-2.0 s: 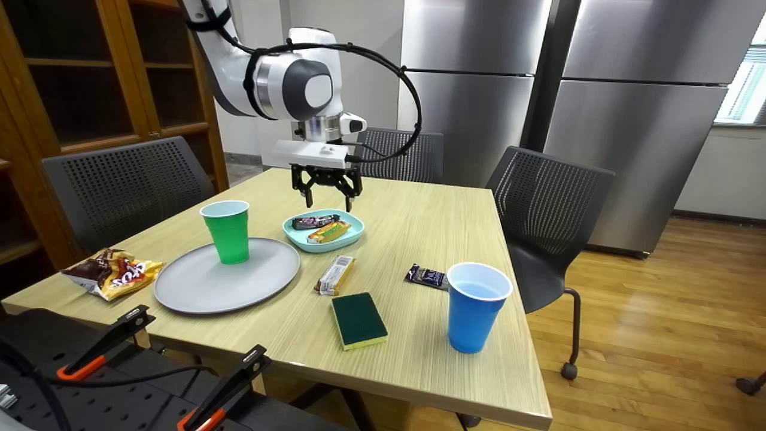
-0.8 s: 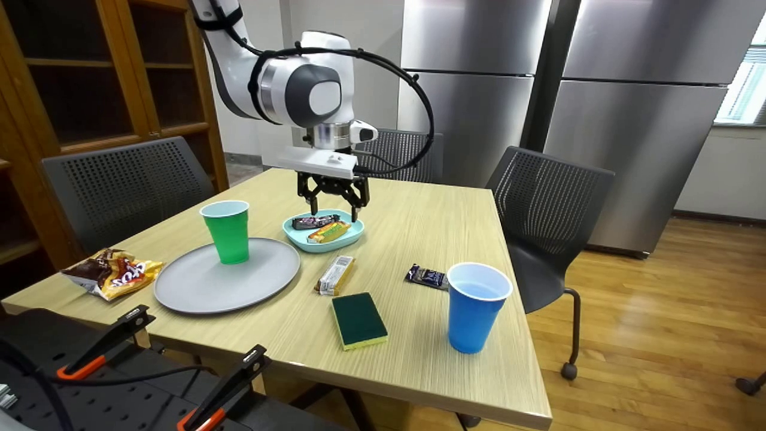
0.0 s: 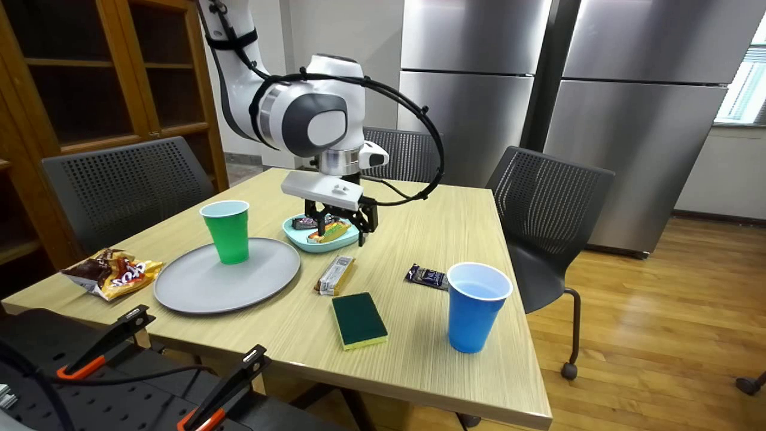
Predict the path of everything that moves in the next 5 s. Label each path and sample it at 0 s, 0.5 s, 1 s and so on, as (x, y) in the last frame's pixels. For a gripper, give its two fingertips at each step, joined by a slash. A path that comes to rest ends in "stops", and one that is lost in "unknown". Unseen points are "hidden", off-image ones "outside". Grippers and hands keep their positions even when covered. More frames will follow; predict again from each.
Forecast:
white and yellow snack bar: (335, 275) (335, 275) (335, 275) (334, 275) (333, 257) (325, 226) (314, 213) (314, 216) (313, 219) stops
gripper: (360, 243)/(322, 236) (356, 265)/(318, 256) (355, 269)/(318, 262) (348, 272)/(330, 268) (350, 258)/(333, 255) (340, 222)/(323, 218) (330, 206)/(316, 200) (329, 210)/(317, 203) (328, 219)/(318, 212) (328, 222)/(318, 214) (331, 217)/(311, 202)

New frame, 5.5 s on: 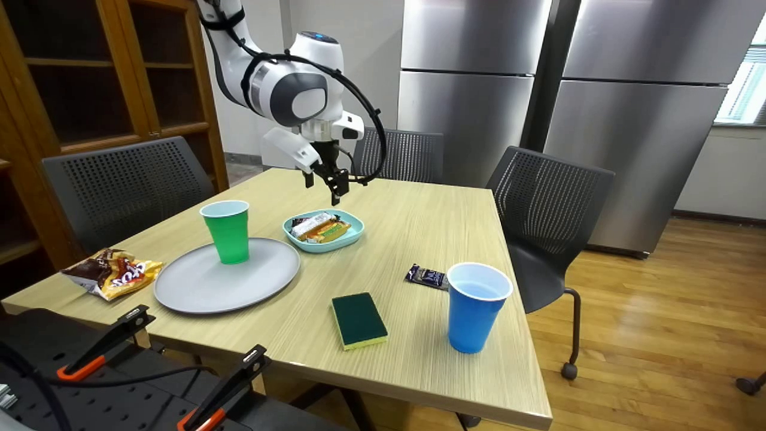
gripper: (335, 203)/(310, 188) (348, 200)/(317, 186) (366, 200)/(329, 189) (382, 197)/(341, 187) (386, 196)/(345, 186) (410, 199)/(366, 186) (431, 210)/(384, 193) (457, 225)/(407, 207) (462, 245)/(411, 227) (469, 270)/(418, 250) (464, 284)/(418, 263)

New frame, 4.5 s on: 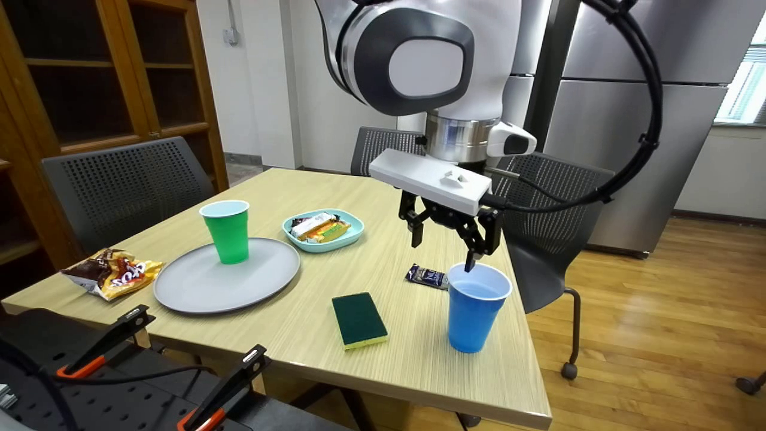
blue plastic cup: (475, 306) (475, 306) (468, 302) (471, 295) (465, 282) (442, 254) (390, 240) (342, 229) (310, 232) (279, 234) (258, 243)
gripper: (468, 269)/(418, 248) (464, 283)/(418, 263) (454, 282)/(433, 273) (452, 276)/(449, 274) (448, 263)/(445, 262) (422, 238)/(419, 237) (368, 223)/(364, 223) (317, 217)/(313, 217) (282, 216)/(279, 217) (254, 222)/(250, 222) (235, 235)/(231, 236)

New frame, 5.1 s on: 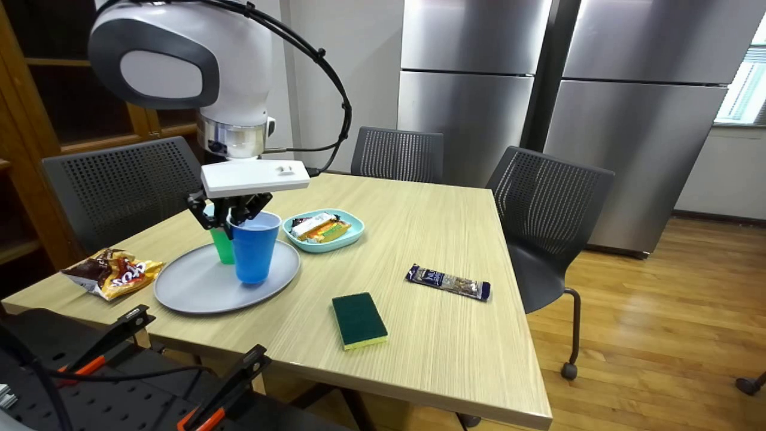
gripper: (232, 238)/(228, 239) (228, 242)/(224, 243) (237, 242)/(214, 248) (252, 226)/(203, 238) (262, 204)/(213, 214) (288, 184)/(237, 188) (335, 164)/(286, 160) (390, 163)/(346, 152) (400, 170)/(356, 159) (410, 176)/(367, 164) (449, 236)/(412, 217)

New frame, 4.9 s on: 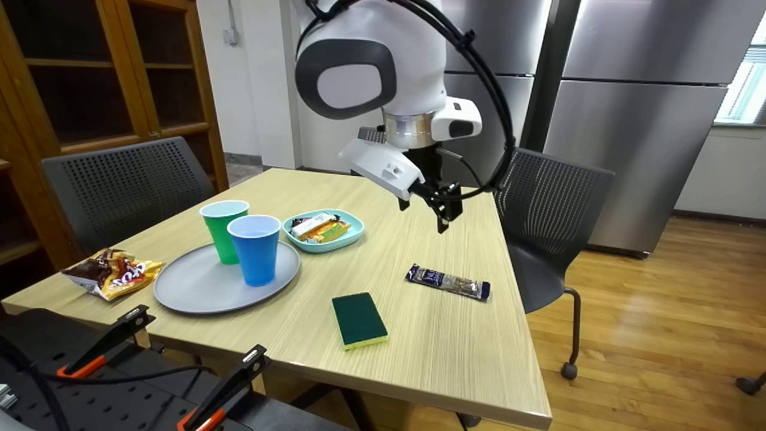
dark blue wrapped nut bar: (448, 283) (448, 283) (448, 283) (448, 283) (448, 283) (448, 283) (448, 283) (447, 281) (446, 277) (436, 261) (417, 231)
gripper: (441, 228)/(404, 210) (462, 233)/(430, 214) (447, 229)/(422, 210) (449, 241)/(428, 223) (451, 257)/(430, 238) (452, 273)/(431, 253) (449, 286)/(430, 264) (445, 290)/(431, 273) (441, 285)/(437, 279) (435, 273)/(430, 268) (415, 238)/(410, 234)

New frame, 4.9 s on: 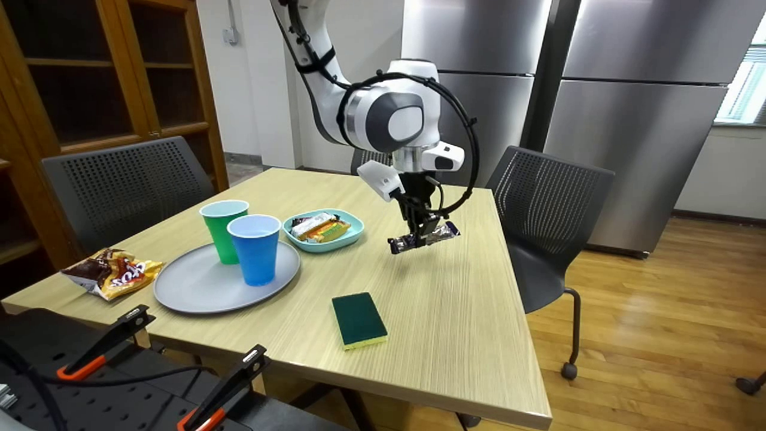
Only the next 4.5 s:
dark blue wrapped nut bar: (424, 238) (397, 212) (376, 208) (362, 213) (347, 217) (334, 222) (333, 228) stops
gripper: (421, 248)/(416, 243) (395, 220)/(390, 216) (374, 216)/(369, 212) (353, 221)/(347, 218) (339, 227)/(333, 224) (333, 228)/(327, 225) (331, 233)/(322, 230) (342, 229)/(318, 219) (353, 221)/(321, 212) (367, 212)/(330, 207)

